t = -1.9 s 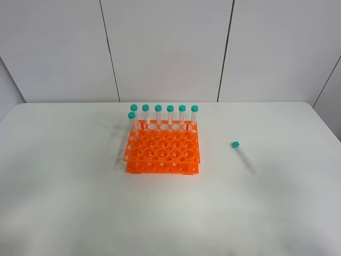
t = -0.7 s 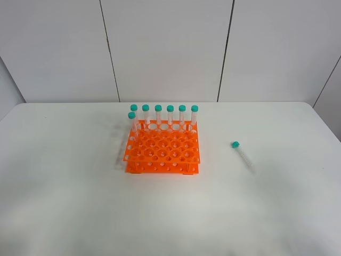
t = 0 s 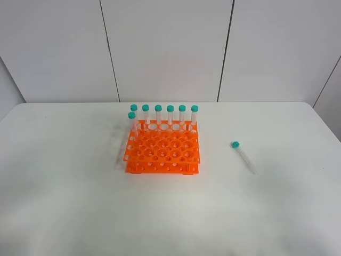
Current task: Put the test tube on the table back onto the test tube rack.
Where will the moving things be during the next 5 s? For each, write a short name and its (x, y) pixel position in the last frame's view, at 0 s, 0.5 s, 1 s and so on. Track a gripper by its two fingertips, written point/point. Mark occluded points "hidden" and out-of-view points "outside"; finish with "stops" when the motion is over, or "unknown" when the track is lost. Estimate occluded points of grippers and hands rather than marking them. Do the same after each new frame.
clear test tube with teal cap: (244, 157) (244, 157) (244, 157) (244, 157) (244, 157) (244, 157) (244, 157) (244, 157) (246, 157) (246, 156) (251, 120)
right gripper: outside outside outside (275, 102)/(290, 104) (264, 127)/(279, 127) (253, 152)/(267, 150) (249, 164)/(264, 162) (247, 169)/(261, 166) (249, 170)/(257, 168) (250, 169)/(257, 168) (253, 137)/(260, 134)

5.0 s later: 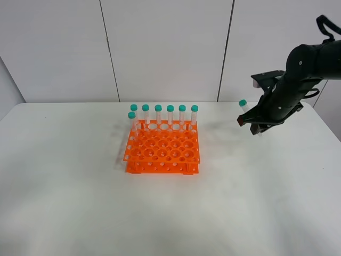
clear test tube with teal cap: (251, 117) (202, 91) (150, 80) (143, 87) (156, 106) (162, 116) (164, 120) (165, 123) (166, 125) stops
right gripper: (254, 134)/(261, 132) (206, 104)/(211, 101) (152, 97)/(158, 93) (141, 103)/(150, 97) (153, 120)/(163, 113) (159, 128)/(169, 122) (161, 131)/(171, 125) (162, 134)/(172, 127) (163, 137)/(173, 130) stops

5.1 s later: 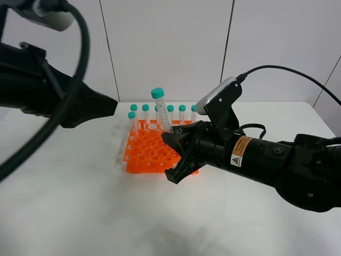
clear test tube with teal cap: (166, 125) (166, 125) (166, 125) (166, 125) (166, 124) (166, 124) (171, 120) (172, 118) (174, 115) (175, 112) (173, 104)
left gripper: (116, 108)/(109, 103) (146, 108)/(136, 101) (163, 97)/(155, 92) (177, 101)/(167, 94) (182, 111)/(172, 103) (194, 99)/(179, 93) (193, 100)/(178, 94) (188, 98)/(177, 93) (184, 96)/(176, 92) (179, 93)/(175, 90) (178, 86)/(174, 84)
right gripper: (163, 137)/(173, 130) (163, 137)/(173, 130) (163, 137)/(173, 130) (163, 137)/(173, 130) (163, 136)/(173, 129) (163, 136)/(173, 129) (166, 132)/(176, 126) (168, 131)/(178, 124) (169, 129)/(179, 123) (170, 128)/(180, 121) (164, 133)/(178, 122)

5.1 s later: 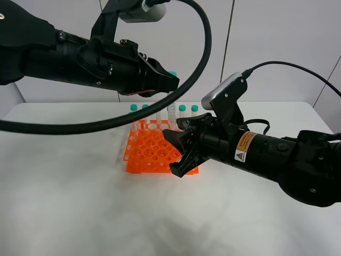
clear test tube with teal cap: (172, 103) (170, 95) (170, 94) (170, 94) stops
left gripper: (177, 85)/(174, 83) (174, 77)/(171, 75) (174, 75)/(170, 74) (174, 76)/(170, 74) (174, 76)/(170, 74) (174, 76)/(171, 75) (175, 78)/(171, 76) stops
right gripper: (164, 133)/(178, 122) (165, 138)/(178, 126) (191, 153)/(202, 142) (226, 150)/(236, 142) (256, 139)/(269, 130) (281, 133)/(292, 131) (309, 122)/(319, 121) (337, 111)/(340, 108) outside outside outside

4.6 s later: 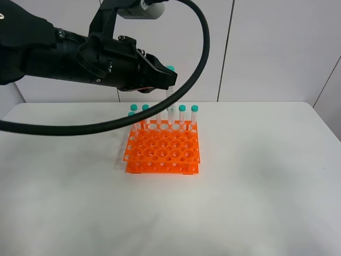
clear test tube with teal cap: (170, 97) (170, 97) (170, 97) (170, 97) (168, 94) (165, 90) (161, 88) (156, 93) (151, 98) (147, 104) (144, 110)
left gripper: (176, 79)/(172, 78) (176, 80)/(172, 78) (176, 80)/(172, 78) (176, 80)/(172, 78) (174, 78)/(170, 76) (172, 75)/(168, 73) (169, 74)/(165, 72) (164, 78)/(160, 76) (158, 83)/(154, 81) (155, 89)/(151, 87) (156, 95)/(150, 93)

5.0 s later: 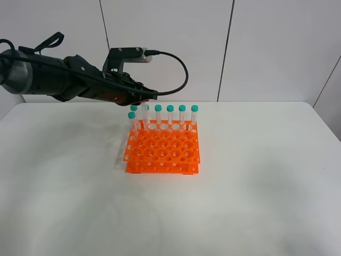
clear test tube with teal cap: (144, 110) (144, 109) (144, 111) (144, 116) (146, 119) (146, 122) (146, 124) (146, 128) (146, 133) (147, 136) (149, 138)
left gripper: (156, 95)/(150, 93) (157, 94)/(151, 92) (156, 96)/(150, 94) (158, 101)/(151, 99) (160, 105)/(153, 103) (160, 108)/(153, 105) (160, 110)/(153, 108) (159, 115)/(152, 113) (159, 121)/(153, 118) (161, 124)/(154, 121) (163, 126)/(157, 123)

